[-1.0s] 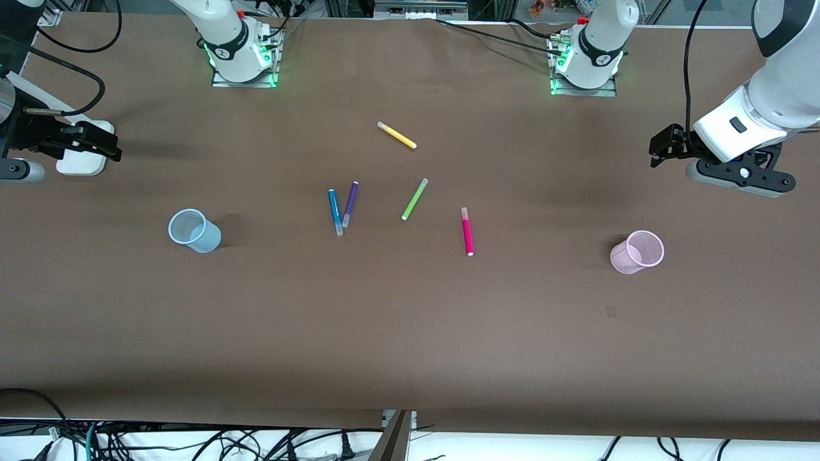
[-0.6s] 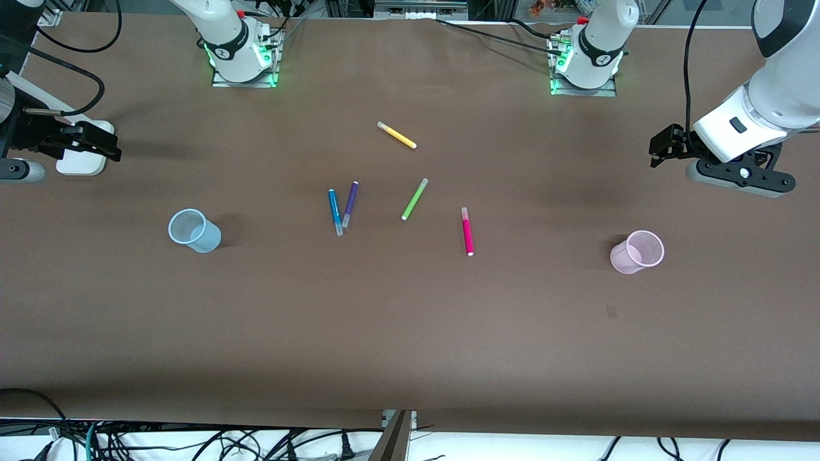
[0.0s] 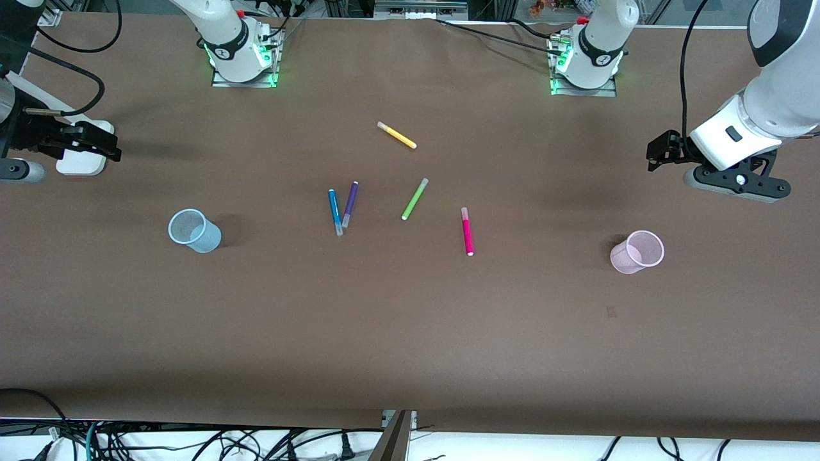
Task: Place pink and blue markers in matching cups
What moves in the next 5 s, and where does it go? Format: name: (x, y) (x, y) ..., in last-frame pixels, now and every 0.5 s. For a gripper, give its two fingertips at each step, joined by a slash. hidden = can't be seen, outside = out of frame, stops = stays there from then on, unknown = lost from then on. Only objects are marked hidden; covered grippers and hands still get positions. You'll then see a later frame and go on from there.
blue marker: (336, 211) (336, 211) (336, 211) (336, 211) (336, 211) (336, 211) (336, 211) (322, 218) (297, 229) (242, 234) (172, 231)
pink marker: (466, 232) (466, 232) (466, 232) (466, 232) hidden hidden hidden hidden hidden (560, 229) (612, 235)
robot's left gripper: (651, 167)/(701, 177) (625, 170)/(673, 178) (534, 189)/(577, 194) (472, 221)/(510, 221) (450, 229)/(485, 228) (452, 231)/(484, 230) (458, 230)/(474, 230) (467, 234)/(473, 234) (498, 230)/(504, 228) (553, 229)/(559, 225) (609, 238)/(612, 232)
robot's right gripper: (65, 155)/(117, 157) (89, 167)/(139, 167) (156, 190)/(201, 185) (236, 220)/(275, 211) (277, 216)/(312, 208) (302, 209)/(335, 202) (312, 201)/(341, 195) (325, 199)/(332, 198) (317, 211)/(323, 210) (224, 218)/(231, 214) (138, 217)/(144, 211)

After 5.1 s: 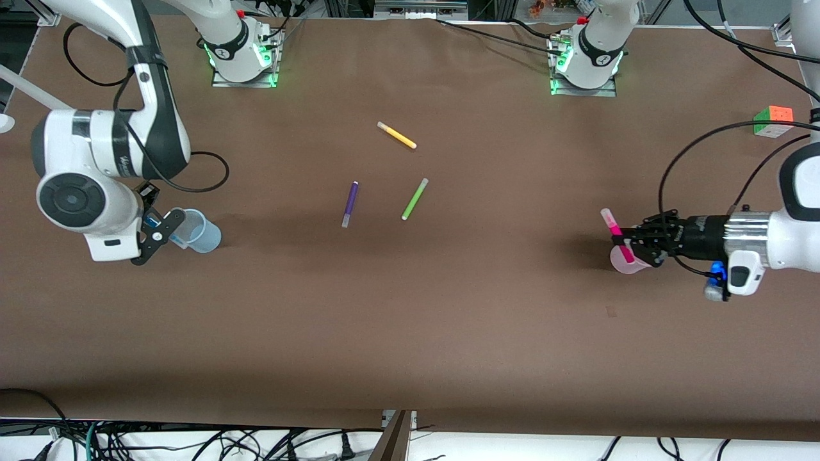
blue marker: (165, 230) hidden hidden hidden hidden hidden hidden (191, 224) stops
pink marker: (618, 236) (660, 242) (669, 244) (653, 239) (648, 241) (635, 251) stops
robot's left gripper: (613, 239)/(616, 233) (659, 247)/(658, 241) (666, 249)/(665, 242) (653, 242)/(652, 236) (651, 242)/(649, 234) (662, 251)/(655, 224) (685, 233)/(690, 206) (664, 194)/(699, 177) (645, 180)/(694, 174) stops
robot's right gripper: (137, 217)/(142, 211) (121, 217)/(125, 210) (125, 215)/(128, 209) (134, 219)/(137, 213) (137, 234)/(144, 211) (130, 254)/(145, 216) (122, 269)/(150, 231) (106, 245)/(149, 216) (140, 211)/(187, 202) (93, 167)/(143, 166) (63, 141)/(113, 143)

